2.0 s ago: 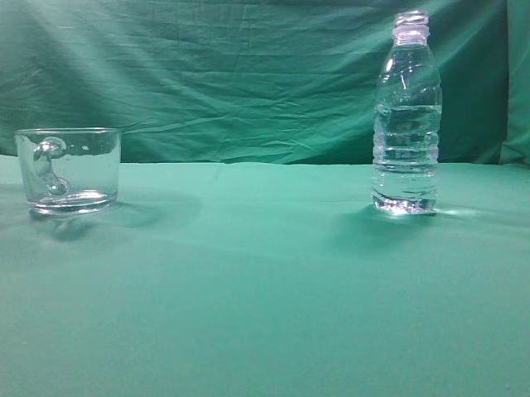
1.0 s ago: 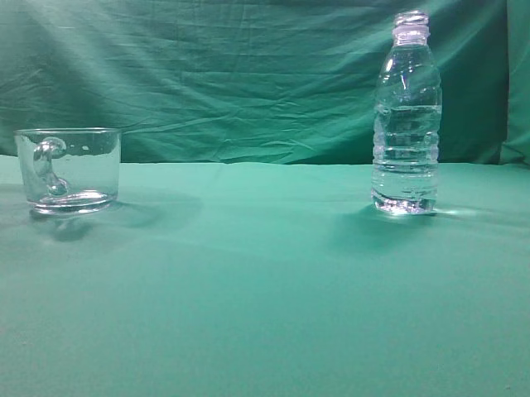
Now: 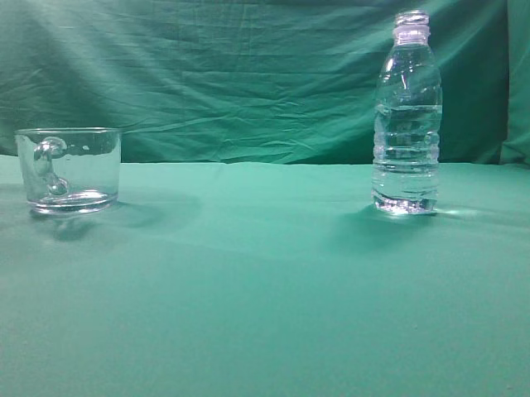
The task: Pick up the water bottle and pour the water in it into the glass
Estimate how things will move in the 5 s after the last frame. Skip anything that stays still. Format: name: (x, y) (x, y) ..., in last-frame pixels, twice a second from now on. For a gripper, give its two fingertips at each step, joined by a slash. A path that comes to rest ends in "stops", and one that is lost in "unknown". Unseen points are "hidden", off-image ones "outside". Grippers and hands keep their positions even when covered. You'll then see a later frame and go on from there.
clear plastic water bottle: (407, 116) (407, 116) (407, 116) (407, 116) (407, 116) (407, 116) (409, 116) (409, 110) (390, 73) (343, 7) (258, 20)
robot's right gripper: outside outside outside (457, 19)/(511, 60) (412, 78)/(471, 105) (371, 123)/(423, 137) (365, 132)/(403, 141) (372, 134)/(397, 140) (349, 91)/(372, 94) (309, 20)/(330, 17) (236, 51)/(253, 40)

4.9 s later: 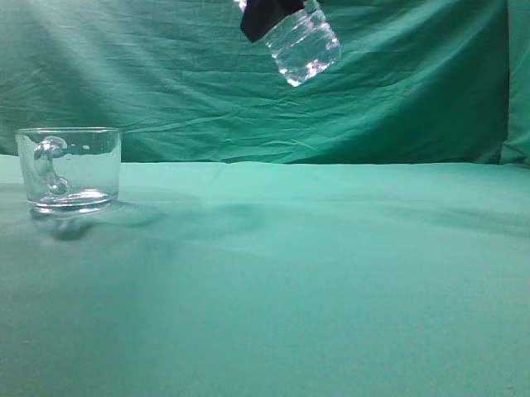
clear plastic water bottle: (273, 10) (212, 53) (191, 70) (171, 87) (175, 86) stops
robot's right gripper: (249, 34)/(267, 24) (199, 92)/(213, 76) (173, 114)/(182, 95) (173, 119)/(178, 98) (179, 117)/(181, 94) (181, 118)/(180, 95) (176, 117)/(173, 93) (182, 114)/(178, 90) stops

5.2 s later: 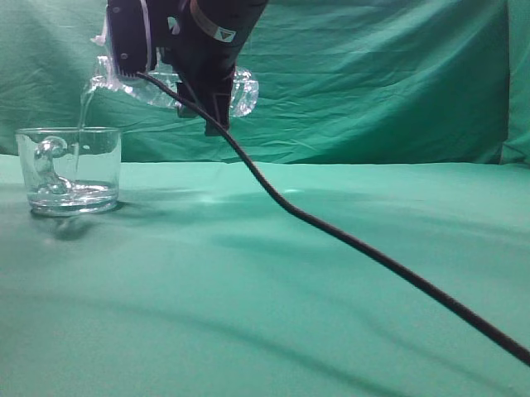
clear plastic water bottle: (178, 83) (179, 83) (179, 81) (189, 63) (249, 6) (325, 0) (416, 0) (422, 33) (418, 33) (435, 32) (429, 84)
robot's right gripper: (185, 112)/(181, 88) (186, 112)/(181, 88) (185, 112)/(182, 88) (178, 98)/(197, 85) (228, 31)/(254, 29) outside (377, 5)/(405, 6) (381, 65)/(410, 66) (379, 65)/(408, 67) (401, 61)/(430, 64) (386, 115)/(410, 120)

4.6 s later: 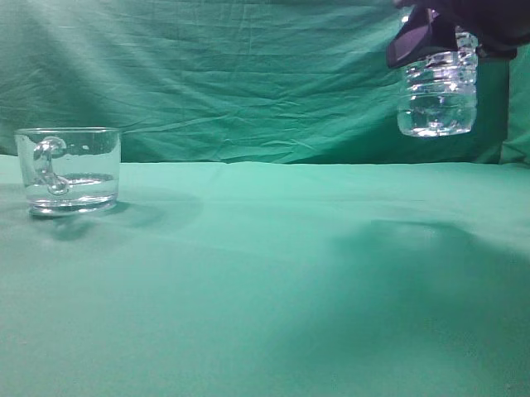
clear plastic water bottle: (439, 31) (426, 98) (417, 112) (409, 114) (403, 116) stops
robot's right gripper: (392, 63)/(419, 68) (382, 126)/(407, 129) (374, 132)/(397, 134) (360, 135)/(392, 138) (360, 75)/(409, 84) outside outside stops

